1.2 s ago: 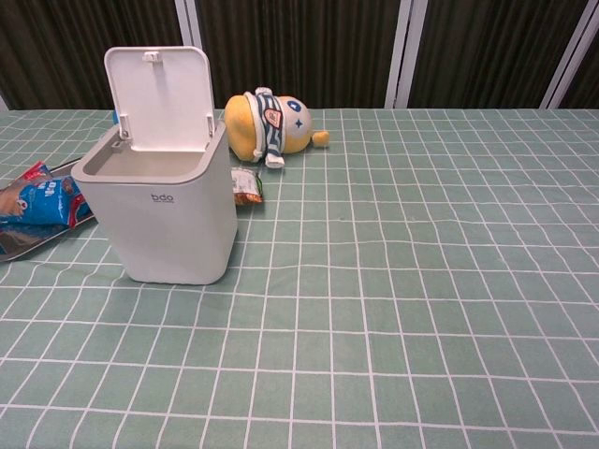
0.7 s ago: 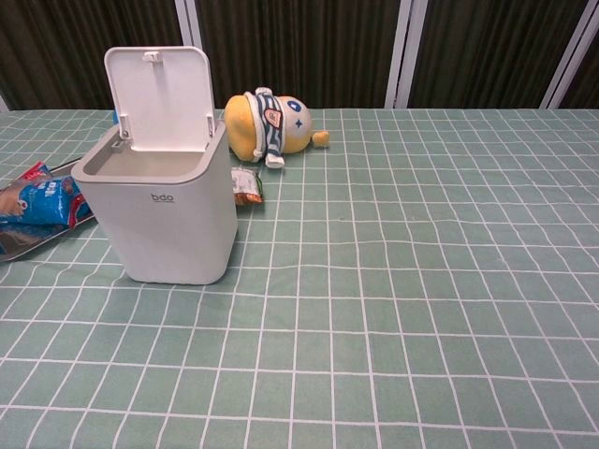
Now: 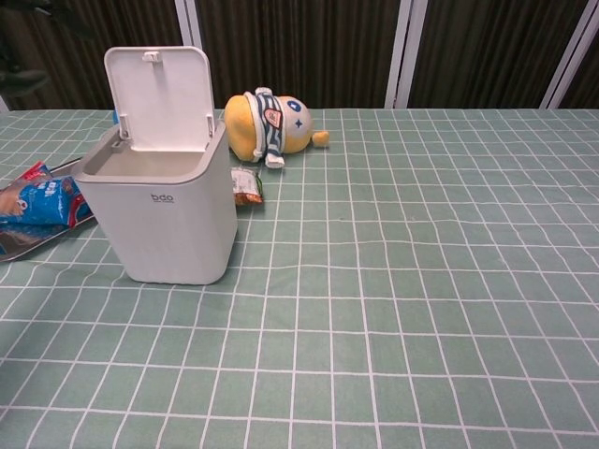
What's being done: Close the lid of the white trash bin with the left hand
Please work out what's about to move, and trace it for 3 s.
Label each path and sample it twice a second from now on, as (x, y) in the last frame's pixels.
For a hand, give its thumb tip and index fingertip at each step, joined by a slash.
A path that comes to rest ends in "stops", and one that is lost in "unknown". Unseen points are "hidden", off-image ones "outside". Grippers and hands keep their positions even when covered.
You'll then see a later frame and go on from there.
white trash bin lid: (161, 99) (160, 100) (154, 109) (149, 142) (154, 149) stops
left robot hand: (45, 77)/(92, 36) (134, 75)/(168, 43) (122, 103)/(153, 69) (83, 142)/(137, 141) (71, 156)/(133, 141) (23, 105)/(107, 51) outside

